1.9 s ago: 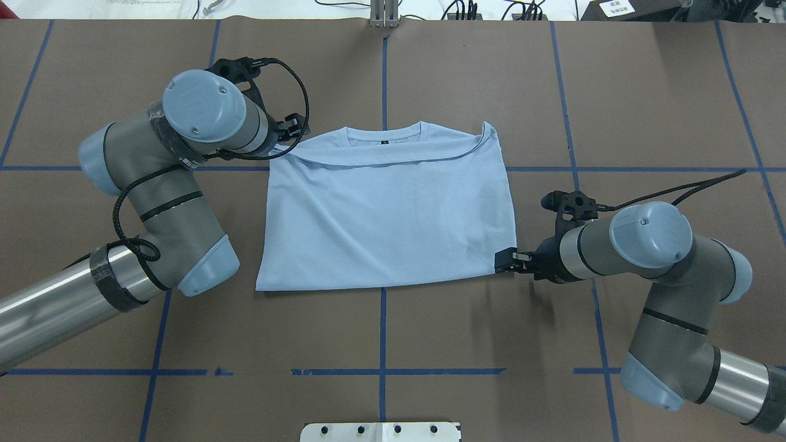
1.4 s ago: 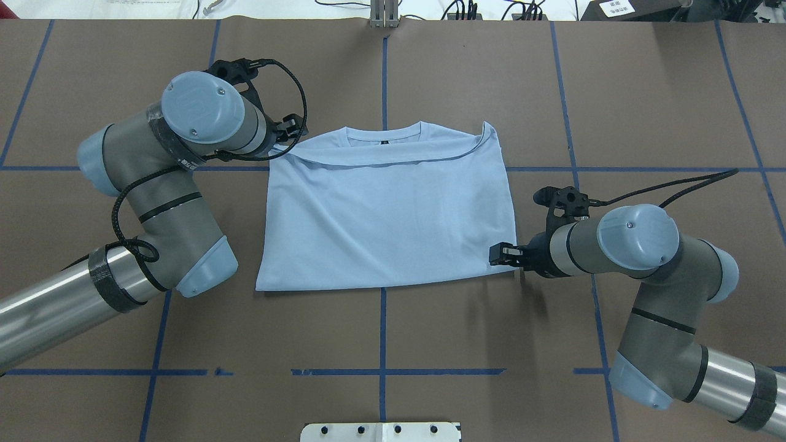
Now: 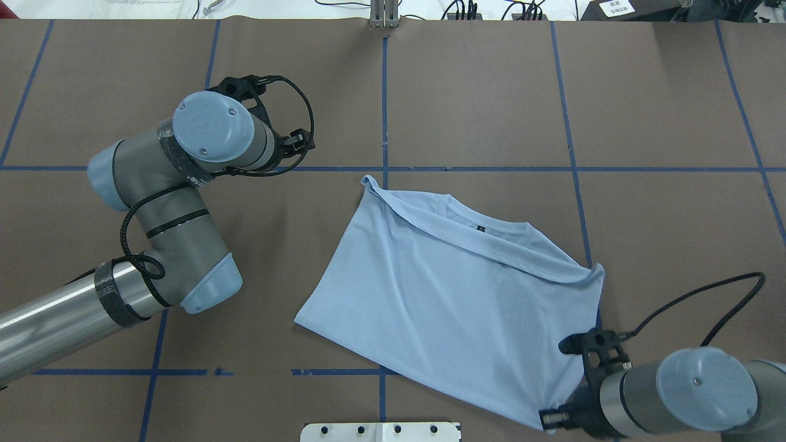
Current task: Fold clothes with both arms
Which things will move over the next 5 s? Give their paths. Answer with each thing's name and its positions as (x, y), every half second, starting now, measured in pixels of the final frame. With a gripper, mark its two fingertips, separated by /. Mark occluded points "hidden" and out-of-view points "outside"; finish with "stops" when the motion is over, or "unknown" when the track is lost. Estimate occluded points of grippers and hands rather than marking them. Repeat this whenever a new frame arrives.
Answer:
light blue T-shirt: (457, 300) (468, 324) (468, 324) (468, 324) (468, 324) (468, 324) (468, 324) (457, 312) (437, 279) (404, 245) (391, 223)
robot's left gripper: (258, 164)/(301, 150) (264, 173)/(308, 159) (261, 232)/(305, 213) (293, 330)/(331, 300) (300, 346)/(334, 317) (307, 339)/(326, 323) (317, 331)/(318, 331) (308, 291)/(309, 290) (307, 205)/(308, 204) (302, 139)/(303, 139) (326, 104)/(327, 103)
robot's right gripper: (544, 412)/(545, 412) outside (500, 385)/(545, 378) (492, 306)/(537, 307) (489, 295)/(533, 297) (487, 291)/(531, 292) (487, 289)/(532, 290) (488, 286)/(532, 288) (490, 280)/(533, 283) (486, 266)/(529, 270) (480, 262)/(523, 266)

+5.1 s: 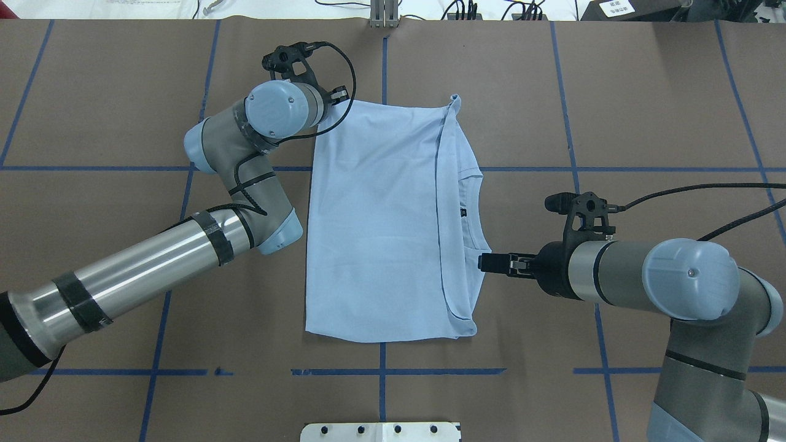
robot's left gripper: (327, 101)/(328, 101) (307, 85)/(322, 80) (275, 92)/(313, 79) (259, 99)/(302, 86) (256, 105)/(300, 91) (260, 109)/(303, 95) (262, 110)/(305, 96) (262, 111)/(306, 97) stops
robot's right gripper: (480, 262)/(523, 266) (475, 263)/(519, 267) (449, 257)/(494, 258) (428, 264)/(474, 254) (416, 294)/(453, 265) (419, 302)/(445, 277) (427, 301)/(444, 284) (432, 297)/(442, 287) (436, 293)/(441, 288) (440, 291)/(442, 290) (466, 285)/(466, 284)

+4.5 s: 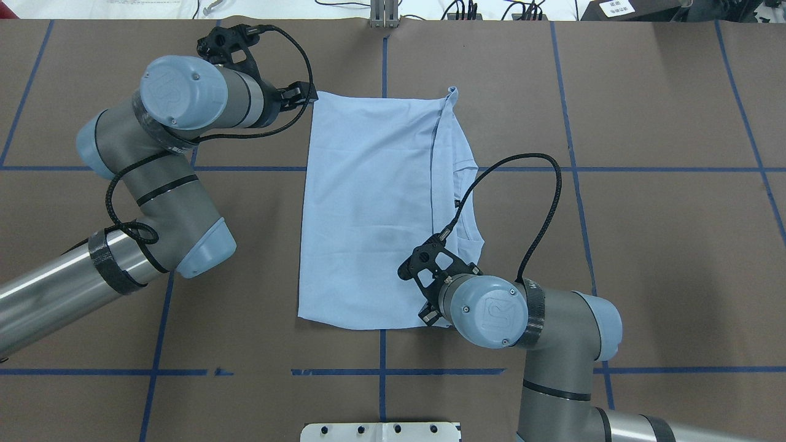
light blue T-shirt: (386, 212) (396, 219) (407, 227) (414, 231) stops
robot's left gripper: (265, 113)/(308, 99) (268, 113)/(311, 99) (270, 122)/(313, 108) (271, 124)/(313, 111) (291, 186)/(331, 165) (300, 282)/(338, 252) (311, 333)/(345, 302) (316, 345)/(348, 316) (322, 341)/(346, 320) (331, 329)/(340, 322) (337, 326)/(339, 325)
robot's right gripper: (440, 291)/(441, 290) (464, 285)/(465, 284) (507, 303)/(508, 303) (496, 285)/(518, 281) (468, 256)/(516, 249) (467, 243)/(516, 243) stops

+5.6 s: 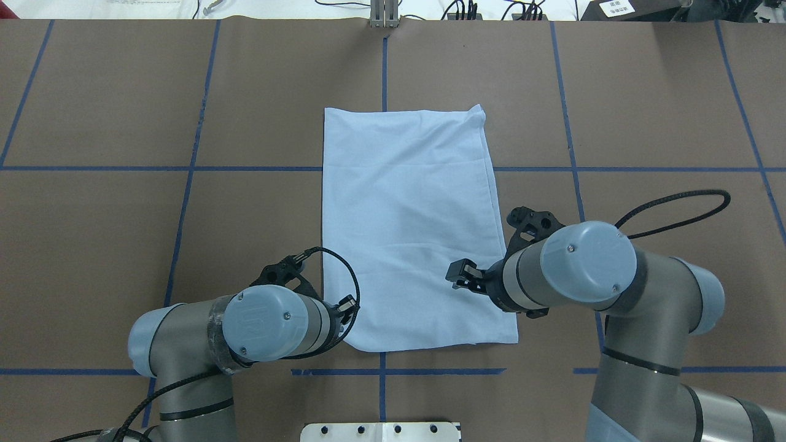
light blue T-shirt: (414, 231) (414, 231) (414, 231) (414, 231) (414, 231) (414, 231) (414, 231) (414, 231) (406, 248) (397, 269) (396, 274)
robot's left gripper: (338, 327)/(339, 326) (339, 327)/(340, 326) (340, 326)/(342, 325) (341, 325)/(342, 324) (342, 325)/(343, 324) (342, 325)/(343, 324) (342, 324)/(343, 323) (342, 321)/(343, 320) (333, 324)/(334, 323) (316, 365)/(317, 364) (313, 371)/(315, 370)
robot's right gripper: (456, 284)/(502, 305) (456, 312)/(500, 335) (467, 319)/(510, 342) (466, 325)/(509, 346) (465, 326)/(507, 347) (469, 330)/(499, 345) (469, 330)/(482, 336) (468, 326)/(470, 326) (463, 328)/(465, 329) (447, 365)/(449, 366) (444, 364)/(446, 365)

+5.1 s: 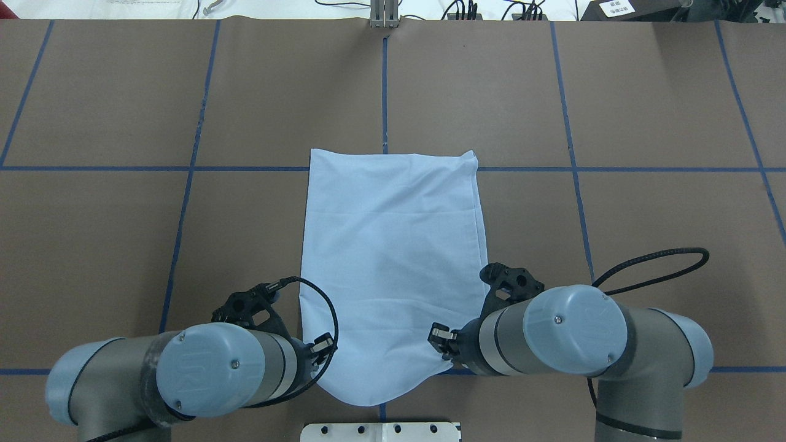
light blue T-shirt: (395, 275) (395, 241) (395, 226) (394, 219) (394, 209) (392, 199) stops
robot's left gripper: (313, 366)/(314, 365) (312, 295)/(314, 294) (319, 233)/(320, 233) (322, 203)/(323, 203) (319, 154)/(321, 152) (284, 132)/(314, 114) (260, 118)/(299, 99) (157, 83)/(201, 75) outside/(21, 67) outside outside
robot's right gripper: (445, 357)/(447, 358) (438, 277)/(440, 278) (439, 213)/(441, 214) (437, 190)/(439, 191) (438, 153)/(441, 155) (437, 112)/(462, 128) (447, 103)/(485, 122) (538, 98)/(579, 105) (683, 81)/(724, 79) outside outside

